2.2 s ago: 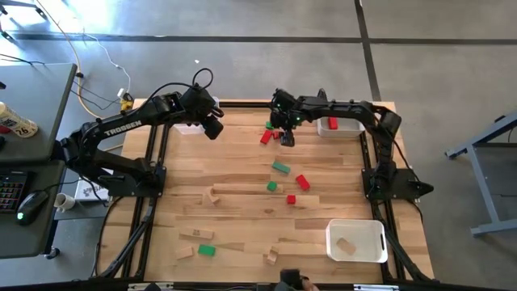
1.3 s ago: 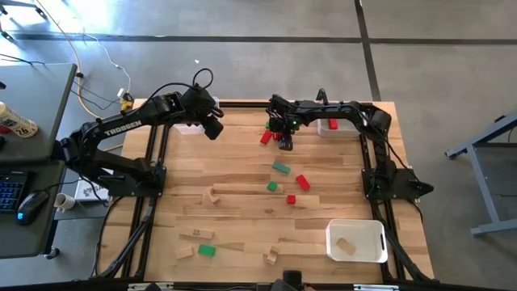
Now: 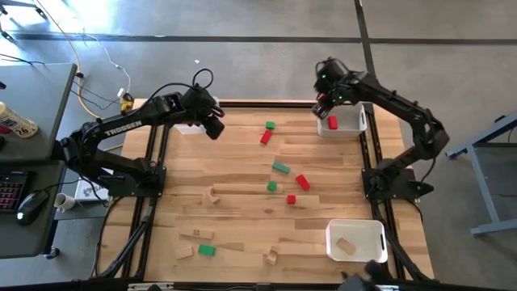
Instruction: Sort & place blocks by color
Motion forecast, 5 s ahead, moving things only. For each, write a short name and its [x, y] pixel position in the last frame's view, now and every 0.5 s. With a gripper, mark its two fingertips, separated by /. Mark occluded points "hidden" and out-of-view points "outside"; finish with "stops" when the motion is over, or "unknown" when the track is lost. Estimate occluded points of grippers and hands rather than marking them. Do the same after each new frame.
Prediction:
small red cube: [322, 97] [342, 110] [344, 119] [345, 122] [346, 123] [347, 124] [347, 124] hidden hidden hidden [347, 124]
robot's left gripper: [212, 114]/[218, 120] [214, 117]/[219, 123] [215, 119]/[220, 125] [214, 138]/[218, 144] [203, 160]/[205, 167] [197, 180]/[198, 188] [191, 206]/[190, 215] [192, 219]/[190, 229] [192, 226]/[191, 235] stops
robot's right gripper: [323, 102]/[327, 99] [340, 110]/[345, 108] [338, 121]/[342, 118] [338, 123]/[344, 118] [339, 117]/[348, 112] [333, 113]/[343, 109] [322, 127]/[332, 122] [316, 142]/[325, 136] [314, 147]/[323, 141] [313, 151]/[322, 145] [303, 168]/[310, 161]

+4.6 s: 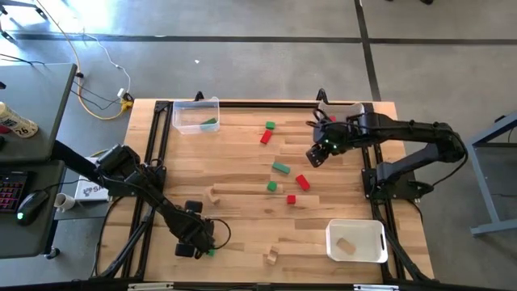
long wooden plank: hidden hidden hidden [243, 231] [251, 225] [251, 217] [251, 210] [251, 204] [259, 205] [290, 219] [332, 232]
robot's left gripper: [192, 226]/[190, 234] [194, 228]/[193, 232] [217, 231]/[217, 236] [244, 236]/[243, 240] [248, 230]/[247, 232] [246, 223]/[245, 224] [246, 215]/[245, 216] [250, 208]/[247, 208] [253, 205]/[250, 206] [254, 201]/[253, 204] [253, 195]/[253, 199]
robot's right gripper: [313, 153]/[322, 147] [300, 173]/[307, 166] [286, 194]/[287, 181] [280, 215]/[276, 200] [270, 219]/[265, 204] [265, 214]/[259, 199] [263, 209]/[258, 197] [262, 204]/[260, 200] [269, 206]/[268, 204] [296, 220]/[295, 218] [336, 233]/[336, 232]

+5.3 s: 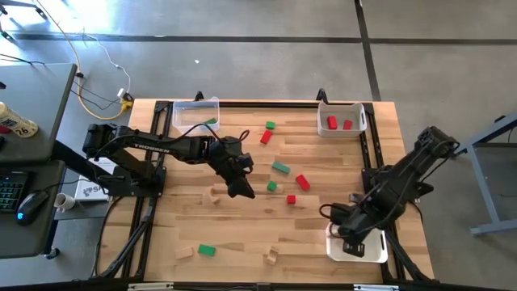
robot's left gripper: [253, 193]/[254, 198] [253, 193]/[254, 197] [253, 193]/[254, 197] [253, 193]/[254, 197] [253, 189]/[255, 193] [248, 184]/[250, 190] stops
robot's right gripper: [346, 234]/[347, 232] [356, 229]/[356, 227] [352, 236]/[352, 234] [358, 245]/[360, 239] [361, 243]/[364, 236] [356, 241]/[360, 234] [359, 243]/[362, 237] [361, 242]/[365, 236] [351, 247]/[353, 245] [347, 242]/[349, 239] [358, 241]/[364, 234]

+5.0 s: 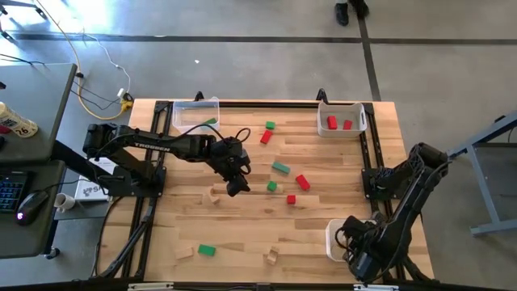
robot's left gripper: [247, 185]/[249, 190] [247, 185]/[249, 190] [243, 176]/[246, 183] [237, 160]/[240, 167] [232, 140]/[236, 146] [222, 124]/[227, 129] [216, 115]/[221, 119] [215, 114]/[221, 119] [216, 114]/[220, 119] [213, 119]/[218, 125] [210, 123]/[215, 129]
robot's right gripper: [358, 241]/[364, 234] [360, 235]/[365, 228] [338, 216]/[344, 209] [329, 178]/[335, 171] [312, 157]/[318, 152] [306, 142]/[312, 137] [303, 131]/[311, 125] [298, 151]/[306, 145] [302, 165]/[310, 158] [300, 165]/[309, 159] [298, 177]/[307, 172]

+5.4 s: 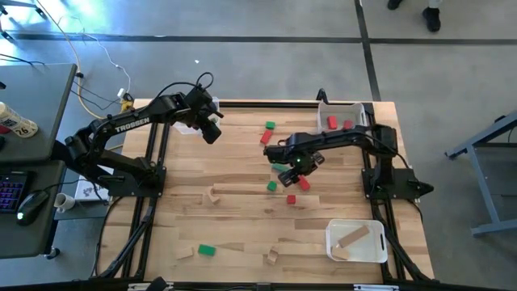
red rectangular block: [302, 182] [302, 182] [305, 176] [311, 162] [323, 130] [332, 115] [337, 117] [340, 118] [342, 118] [342, 118] hidden
robot's left gripper: [210, 123]/[215, 128] [210, 123]/[215, 128] [210, 123]/[215, 128] [211, 124]/[216, 129] [211, 124]/[216, 129] [211, 125]/[216, 129] [212, 130]/[217, 135] [215, 146]/[219, 151] [205, 161]/[208, 168] [192, 184]/[194, 191] [177, 204]/[179, 213]
robot's right gripper: [299, 181]/[307, 175] [299, 185]/[307, 179] [304, 184]/[308, 181] [308, 164]/[311, 161] [324, 125]/[328, 122] [334, 111]/[339, 109] [334, 118]/[338, 115] [333, 117]/[342, 111] [329, 115]/[338, 110] [316, 128]/[325, 123] [310, 148]/[319, 143]

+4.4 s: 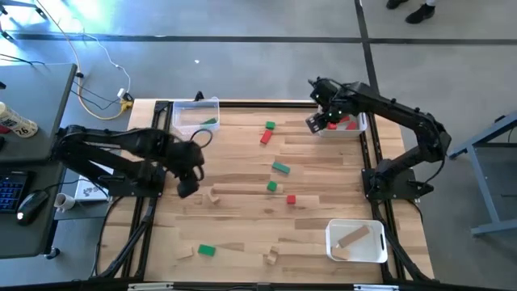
short wooden block: [184, 252] [184, 252] [184, 252] [184, 252] [184, 252] [184, 252] hidden hidden hidden [222, 214] [235, 194]
robot's left gripper: [196, 178]/[198, 186] [179, 203]/[180, 211] [175, 213]/[176, 226] [178, 233]/[178, 247] [180, 245]/[180, 259] [180, 245]/[181, 258] [182, 246]/[181, 255] [189, 245]/[188, 250] [206, 230]/[205, 235] [225, 213]/[225, 217] [238, 197]/[237, 199]
robot's right gripper: [319, 124]/[328, 120] [310, 145]/[319, 140] [308, 156]/[317, 151] [308, 158]/[317, 152] [305, 158]/[314, 152] [305, 163]/[314, 156] [305, 165]/[314, 158] [305, 171]/[313, 164] [298, 175]/[304, 166] [276, 178]/[278, 166] [268, 177]/[267, 164]

